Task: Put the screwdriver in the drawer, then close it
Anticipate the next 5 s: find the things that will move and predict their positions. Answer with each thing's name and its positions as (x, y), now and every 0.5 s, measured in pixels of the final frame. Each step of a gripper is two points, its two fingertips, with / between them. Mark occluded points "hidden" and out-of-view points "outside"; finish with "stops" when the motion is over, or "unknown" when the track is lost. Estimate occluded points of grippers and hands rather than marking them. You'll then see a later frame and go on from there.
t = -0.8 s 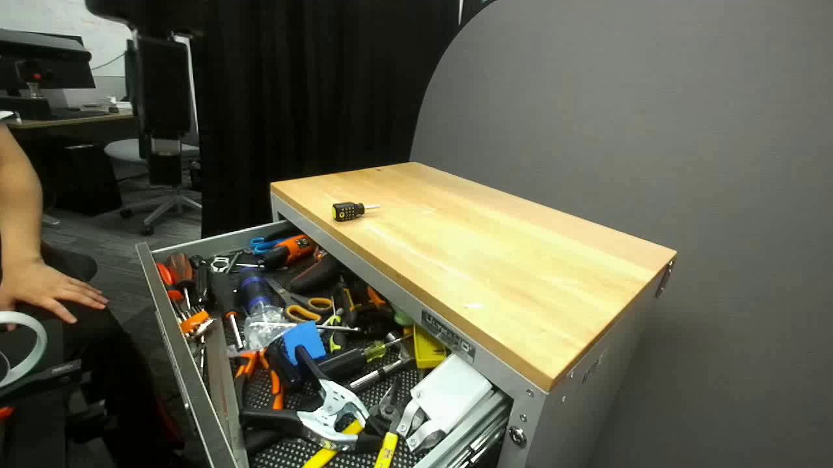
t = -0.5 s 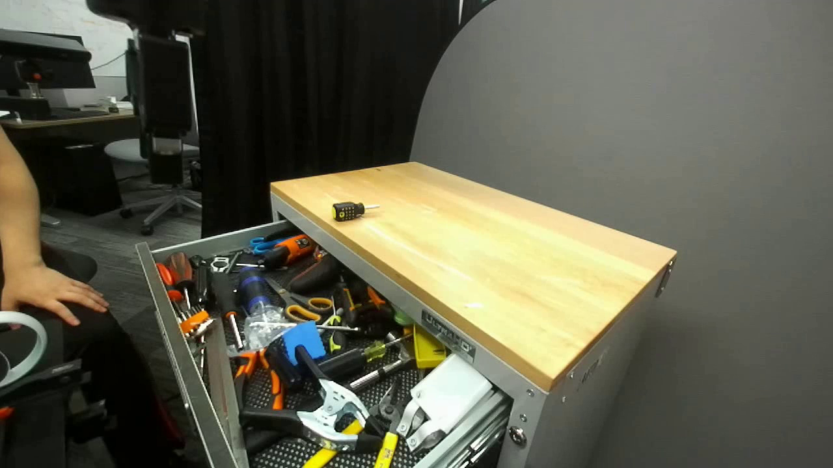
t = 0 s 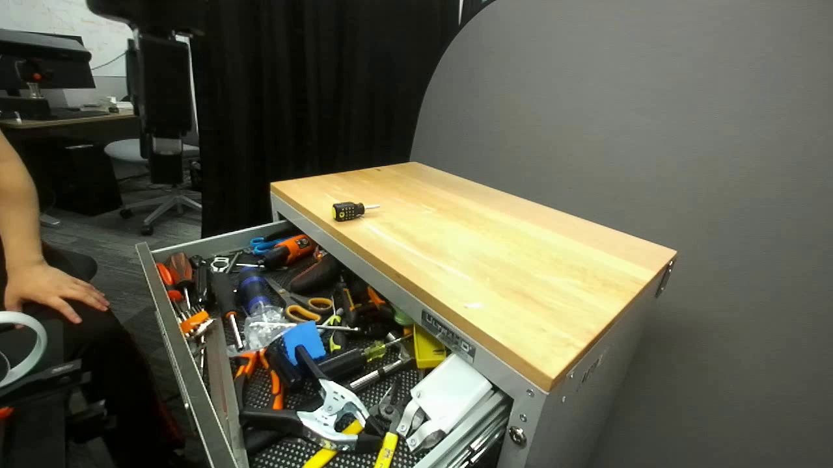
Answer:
stubby black and yellow screwdriver: (350, 211) (350, 211) (350, 211) (350, 211) (350, 211) (350, 211) (350, 211) (361, 208) (370, 209) (366, 222) (341, 256)
gripper: (168, 184)/(156, 162) (168, 184)/(156, 162) (168, 184)/(156, 162) (190, 187)/(187, 157) (280, 188)/(275, 159) (344, 200)/(329, 180) (358, 201)/(341, 183) (347, 227)/(334, 207) (380, 216)/(370, 204) (384, 220)/(380, 213) (342, 244)/(342, 238)

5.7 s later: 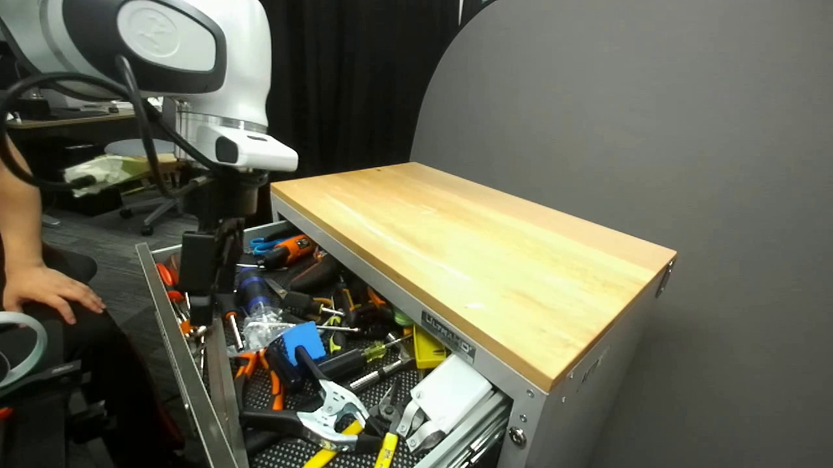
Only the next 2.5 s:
stubby black and yellow screwdriver: (303, 306) (303, 306) (308, 304) (340, 290) hidden hidden
metal tool drawer: (312, 361) (312, 361) (317, 361) (353, 356) (381, 352) (395, 346)
gripper: (208, 323)/(227, 294) (93, 409)/(130, 372) (153, 410)/(162, 397) (236, 365)/(236, 364) (308, 326)/(308, 325) (348, 292)/(348, 292)

